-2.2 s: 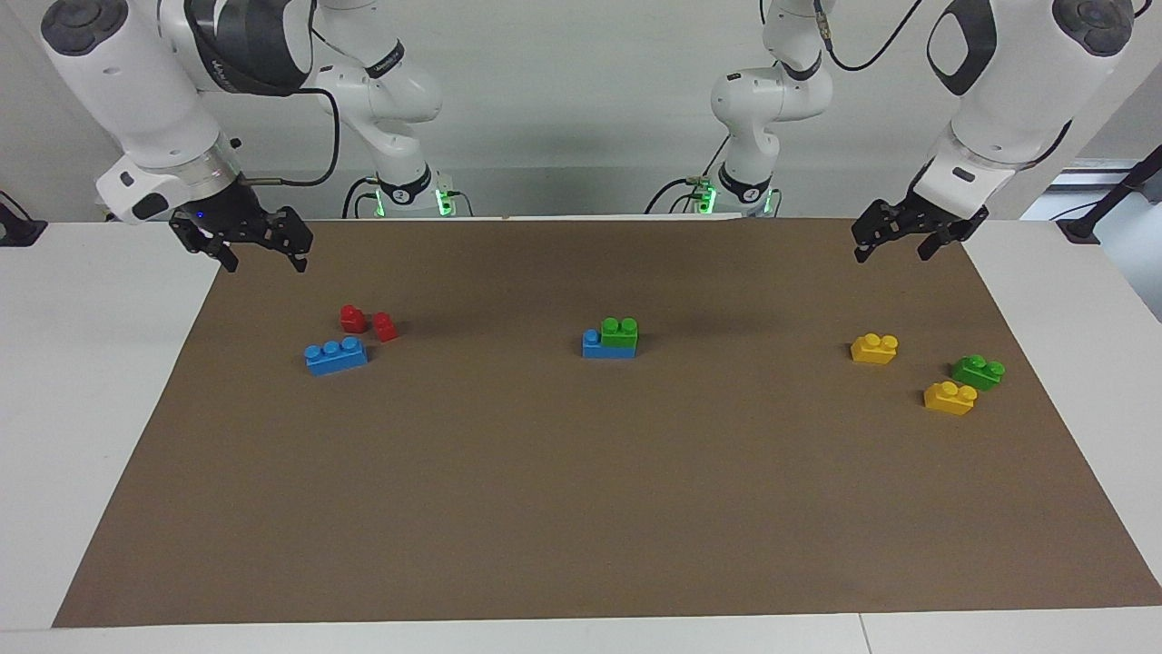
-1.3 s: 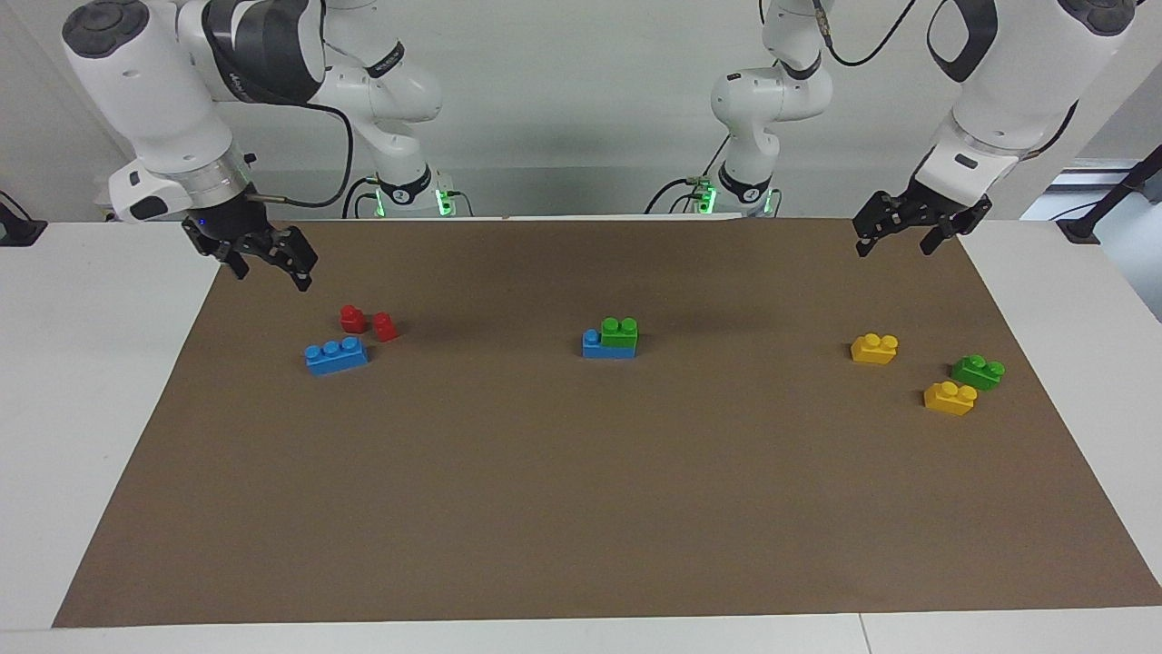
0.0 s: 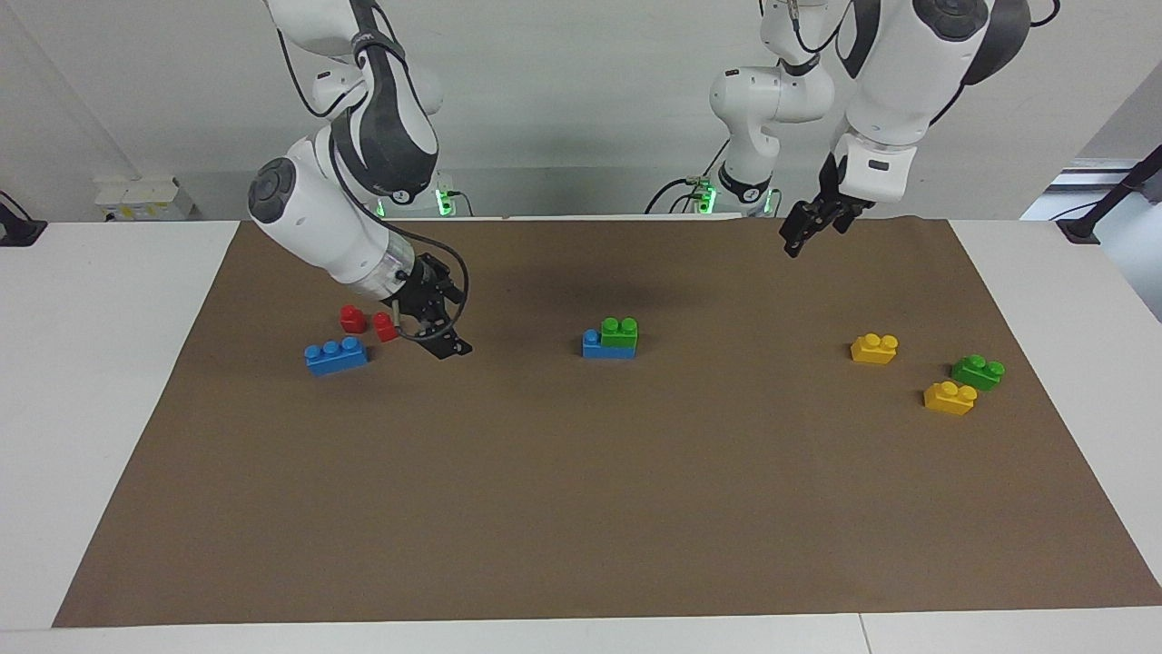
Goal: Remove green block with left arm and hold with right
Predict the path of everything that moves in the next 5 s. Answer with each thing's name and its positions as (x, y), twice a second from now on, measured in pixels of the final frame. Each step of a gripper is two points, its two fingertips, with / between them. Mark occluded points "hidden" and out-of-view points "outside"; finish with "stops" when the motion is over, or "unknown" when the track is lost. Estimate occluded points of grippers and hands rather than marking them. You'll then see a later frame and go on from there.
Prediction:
green block: (619, 332) (619, 332) (619, 332) (619, 332) (619, 332) (619, 333) (619, 335) (619, 336) (618, 334) (627, 330) (672, 321)
robot's left gripper: (794, 253)/(839, 230) (733, 272)/(752, 237) (691, 293)/(692, 254) (661, 323)/(655, 283) (653, 340)/(643, 300) (641, 346)/(630, 306) (632, 350)/(623, 311) (632, 351)/(623, 312) (626, 346)/(623, 332) (628, 342)/(624, 328) (682, 328)/(677, 314)
robot's right gripper: (463, 303)/(468, 350) (510, 308)/(511, 353) (549, 310)/(551, 353) (562, 319)/(563, 361) (580, 327)/(581, 367) (595, 332)/(595, 369) (598, 347)/(598, 362) stops

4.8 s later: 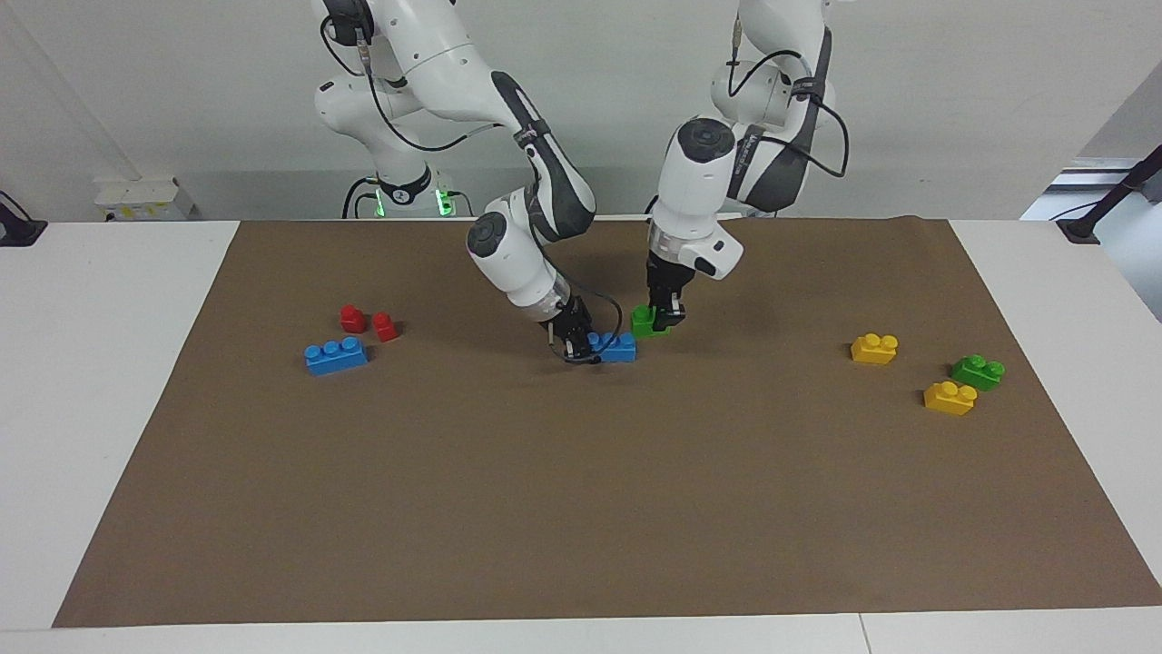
green block: (650, 320) (725, 328) (799, 338) (846, 349) (862, 377) (869, 404) stops
long blue block: (608, 349) (575, 355) (497, 369) (421, 381) (384, 386) (375, 387) stops
robot's left gripper: (661, 331)/(656, 316) (736, 341)/(733, 326) (819, 350)/(817, 335) (858, 359)/(859, 344) (876, 384)/(877, 370) (881, 417)/(882, 402) (885, 422)/(886, 407) (886, 432)/(894, 394) (894, 413)/(914, 380) (890, 360)/(930, 340) (874, 300)/(927, 291)
robot's right gripper: (597, 348)/(598, 362) (579, 355)/(579, 369) (476, 370)/(477, 386) (411, 383)/(410, 399) (361, 390)/(359, 405) (367, 388)/(366, 404) (367, 392)/(366, 408) (363, 378)/(361, 417) (338, 349)/(343, 388) (299, 301)/(335, 325) (276, 253)/(333, 257)

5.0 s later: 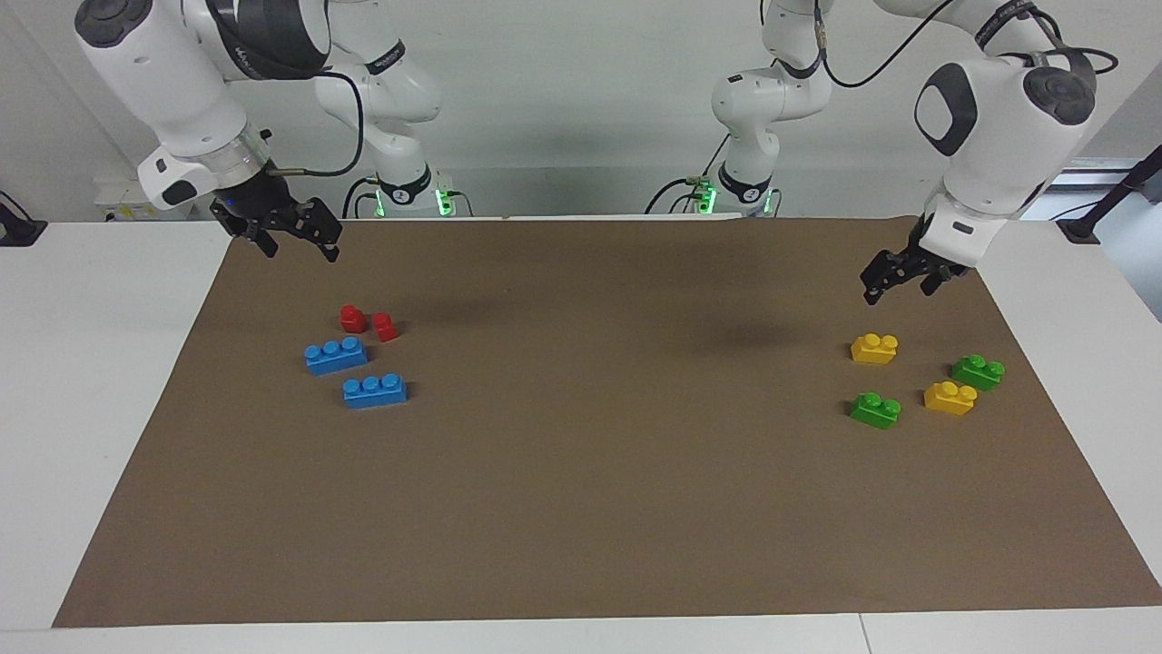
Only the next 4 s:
robot's left gripper: (874, 303)/(926, 293) (870, 283)/(924, 275) (855, 282)/(910, 276) (853, 266)/(908, 260) (848, 263)/(903, 258) (851, 261)/(909, 261) stops

